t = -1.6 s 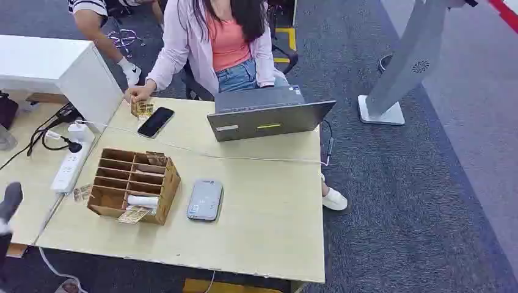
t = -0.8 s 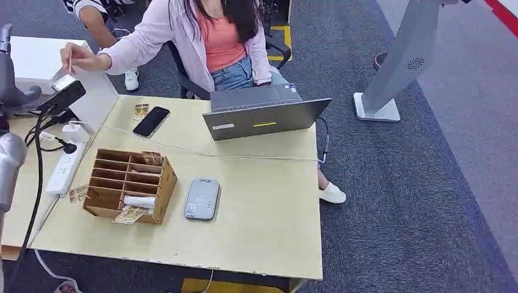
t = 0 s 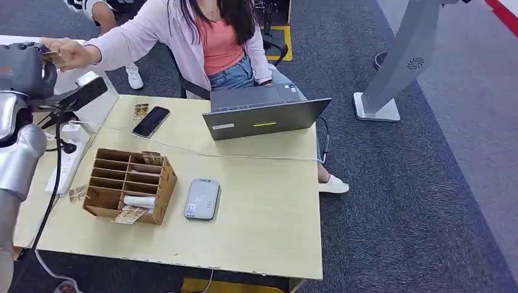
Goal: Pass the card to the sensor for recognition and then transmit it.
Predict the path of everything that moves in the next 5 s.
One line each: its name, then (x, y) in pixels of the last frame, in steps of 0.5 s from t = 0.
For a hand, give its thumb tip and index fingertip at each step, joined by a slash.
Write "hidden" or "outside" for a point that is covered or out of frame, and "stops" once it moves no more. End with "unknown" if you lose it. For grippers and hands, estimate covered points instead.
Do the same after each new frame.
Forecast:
gold patterned card: (53, 59) (99, 85) (146, 110) (176, 140) (195, 172) (201, 187) (196, 177) (139, 111) (80, 54) (109, 84) (138, 113)
robot hand: (50, 63)/(44, 50) (97, 89)/(93, 76) (144, 114)/(142, 103) (175, 143)/(175, 132) (195, 174)/(196, 163) (202, 191)/(204, 179) (197, 180)/(198, 169) (138, 115)/(137, 104) (72, 59)/(67, 39) (91, 88)/(79, 51) (109, 117)/(92, 62)
human hand on the left: (60, 64)/(47, 50) (89, 88)/(77, 81) (118, 111)/(108, 112) (130, 122)/(121, 125) (132, 123)/(123, 128) (132, 124)/(124, 129) (133, 124)/(125, 129) (108, 95)/(102, 105) (83, 61)/(77, 77) (112, 86)/(103, 96) (140, 111)/(129, 116)

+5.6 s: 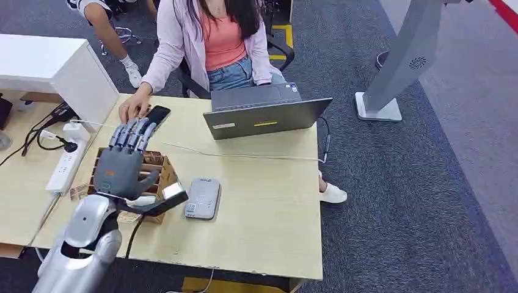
gold patterned card: (130, 214) (130, 214) (130, 214) (130, 214) (130, 214) (130, 214) (130, 214) (130, 214) (130, 213) (125, 209) (129, 200)
robot hand: (156, 172)/(154, 124) (150, 197)/(146, 150) (143, 221)/(138, 177) (137, 245)/(129, 203) (124, 242)/(112, 199) (121, 238)/(108, 195) (123, 234)/(111, 190) (123, 227)/(113, 191) (118, 221)/(115, 204) (111, 210)/(110, 200) (93, 171)/(94, 162)

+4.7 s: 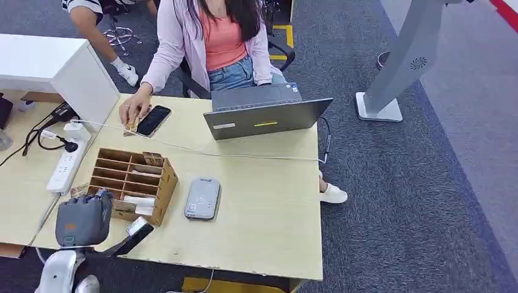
gold patterned card: (132, 125) (132, 125) (132, 125) (132, 125) (132, 125) (130, 121) (121, 110) hidden hidden hidden (123, 85)
gold patterned card: (121, 206) (134, 196) (134, 197) (134, 197) (134, 197) (134, 197) (134, 197) (134, 197) hidden hidden hidden
robot hand: (108, 204)/(107, 194) (83, 150)/(85, 140) (84, 131)/(83, 117) (113, 149)/(100, 110) (131, 168)/(117, 121) (137, 182)/(132, 134) (140, 188)/(138, 139) (146, 191)/(146, 141) (151, 195)/(153, 147) (152, 199)/(155, 152) (153, 211)/(160, 164)
human hand on the left: (141, 115)/(131, 121) (140, 115)/(130, 121) (140, 115)/(130, 121) (140, 115)/(130, 121) (140, 115)/(130, 121) (132, 110)/(125, 114) (120, 111)/(113, 115) (111, 158)/(100, 163) (113, 187)/(103, 194) (113, 168)/(104, 176) (117, 78)/(113, 87)

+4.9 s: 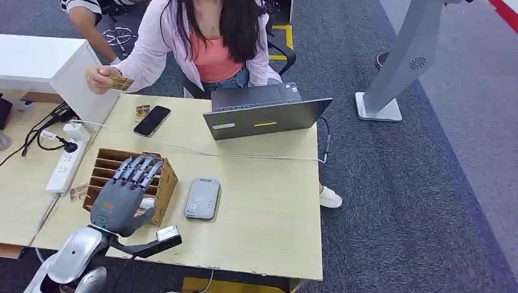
gold patterned card: (120, 82) (135, 98) (141, 101) (140, 102) (140, 102) (140, 102) (140, 102) (140, 102) (140, 103) (138, 109) (131, 121)
gold patterned card: hidden hidden hidden hidden (127, 214) (127, 214) (127, 214) (127, 214) (126, 211) (89, 147) (33, 41)
robot hand: (153, 209)/(160, 162) (151, 219)/(161, 173) (147, 238)/(151, 192) (139, 240)/(137, 193) (131, 241)/(123, 194) (125, 232)/(116, 186) (123, 228)/(114, 182) (118, 223)/(112, 199) (115, 216)/(116, 206) (74, 151)/(74, 141) (11, 41)/(8, 28)
human hand on the left: (114, 73)/(110, 83) (127, 98)/(127, 106) (132, 98)/(134, 104) (131, 99)/(133, 106) (130, 100)/(133, 107) (130, 100)/(133, 107) (130, 100)/(133, 107) (130, 100)/(133, 107) (130, 101)/(133, 108) (129, 107)/(129, 113) (90, 83)/(91, 95)

